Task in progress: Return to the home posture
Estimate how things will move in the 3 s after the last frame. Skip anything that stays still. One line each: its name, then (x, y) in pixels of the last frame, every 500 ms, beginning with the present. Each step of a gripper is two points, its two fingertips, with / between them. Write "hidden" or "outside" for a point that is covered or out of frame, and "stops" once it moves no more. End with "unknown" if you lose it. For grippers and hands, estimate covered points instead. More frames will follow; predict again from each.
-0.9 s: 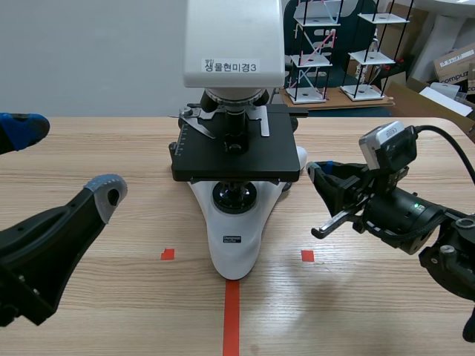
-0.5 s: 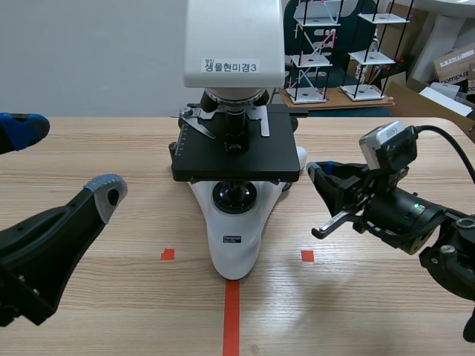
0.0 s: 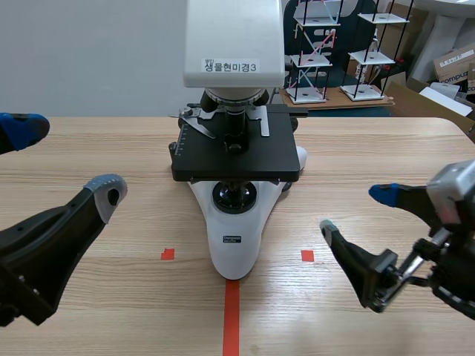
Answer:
robot's right gripper: (337, 227)/(383, 193) (392, 227)/(459, 175) (396, 222)/(465, 169) (394, 225)/(464, 170) stops

